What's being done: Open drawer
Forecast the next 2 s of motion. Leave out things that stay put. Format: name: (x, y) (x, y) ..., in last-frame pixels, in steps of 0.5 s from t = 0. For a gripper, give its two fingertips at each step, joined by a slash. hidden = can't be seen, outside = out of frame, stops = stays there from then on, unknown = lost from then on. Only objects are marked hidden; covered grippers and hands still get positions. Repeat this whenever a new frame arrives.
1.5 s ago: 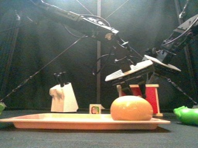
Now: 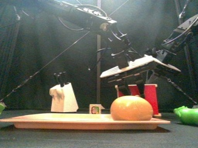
left gripper: (132, 100)/(143, 99) (132, 101)/(143, 99) (133, 101)/(144, 99) (132, 102)/(148, 99) (127, 104)/(157, 101)

